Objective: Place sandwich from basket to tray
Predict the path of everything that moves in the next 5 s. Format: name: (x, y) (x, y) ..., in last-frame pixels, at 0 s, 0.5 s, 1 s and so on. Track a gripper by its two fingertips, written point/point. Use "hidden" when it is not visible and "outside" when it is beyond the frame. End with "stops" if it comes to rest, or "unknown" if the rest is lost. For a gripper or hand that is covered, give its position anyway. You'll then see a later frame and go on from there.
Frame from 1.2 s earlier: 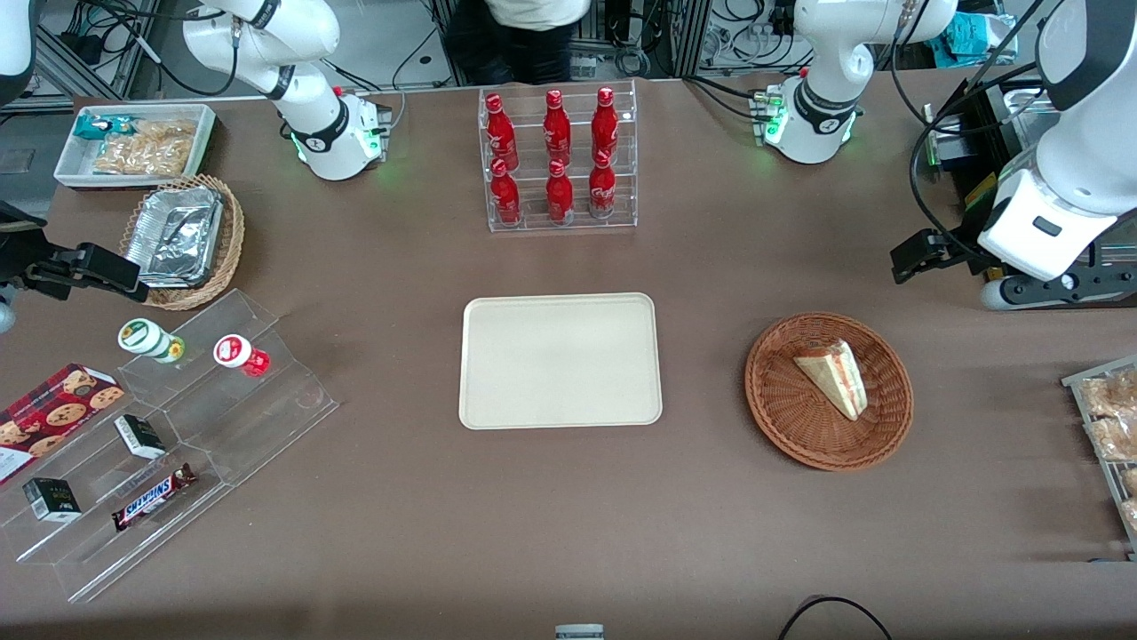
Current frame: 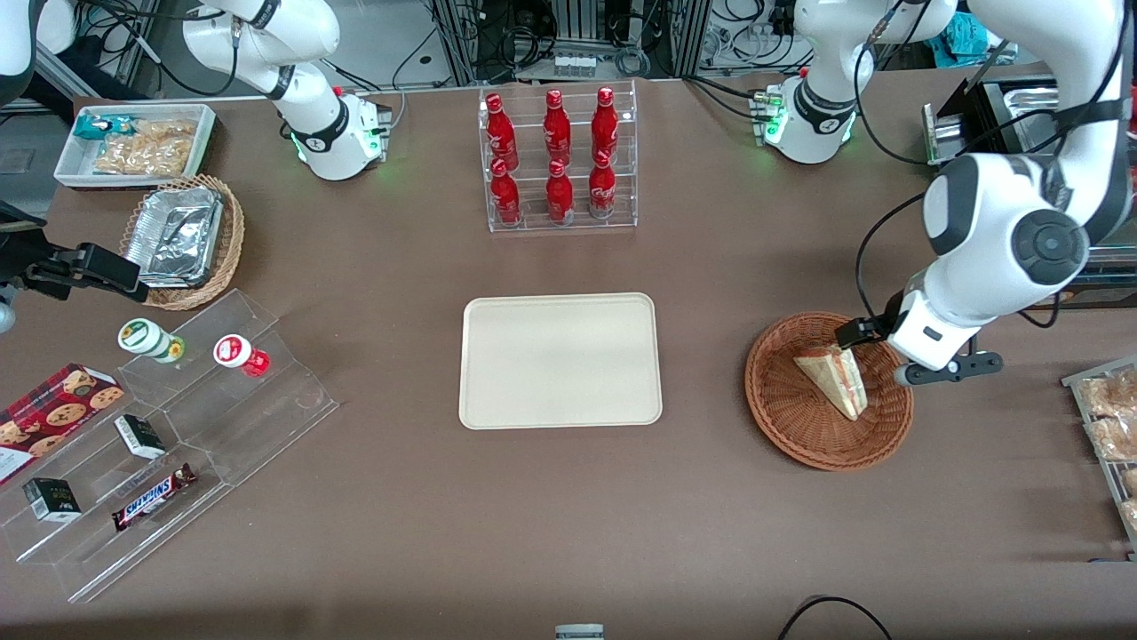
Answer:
wrapped triangular sandwich: (833, 377) (833, 377) (833, 377) (838, 374) (837, 370) (784, 370) (674, 370) (614, 366) (583, 360) (560, 356) (560, 356)
gripper: (844, 344)/(898, 335) (833, 360)/(879, 341) (829, 382)/(859, 349) (822, 376)/(845, 349) (841, 355)/(849, 347) (783, 349)/(791, 347) (669, 347)/(677, 346) (587, 333)/(594, 332) (562, 331)/(569, 330) (542, 337)/(572, 332) (552, 325)/(603, 315)

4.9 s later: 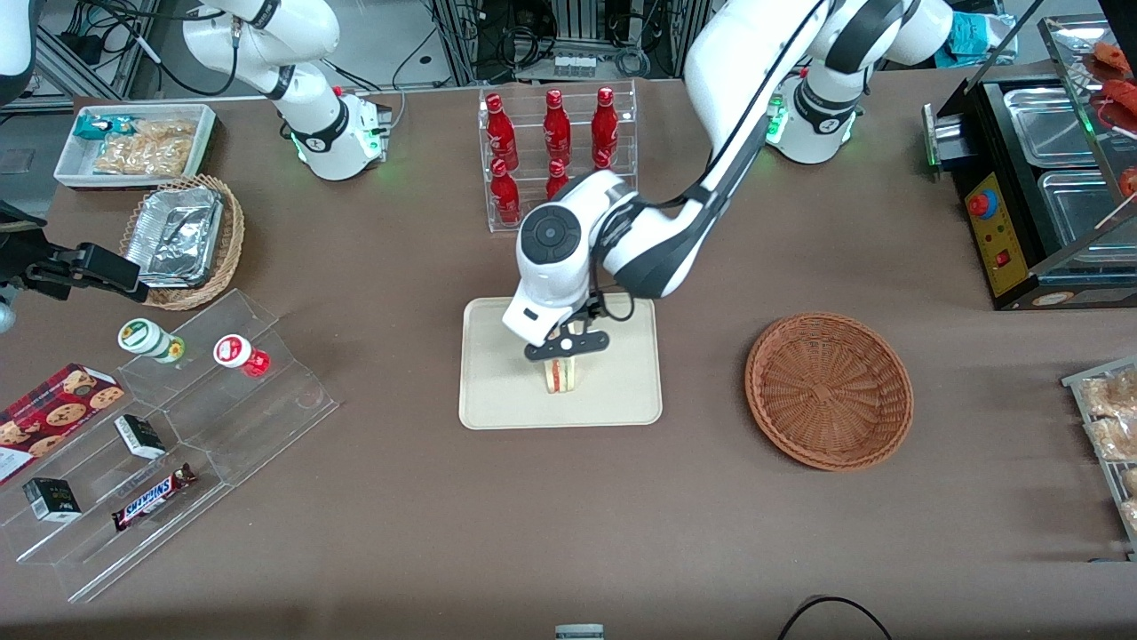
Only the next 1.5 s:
gripper: (537, 331)/(586, 322) (620, 326)/(672, 308) (728, 315)/(784, 302) (813, 275)/(875, 268)

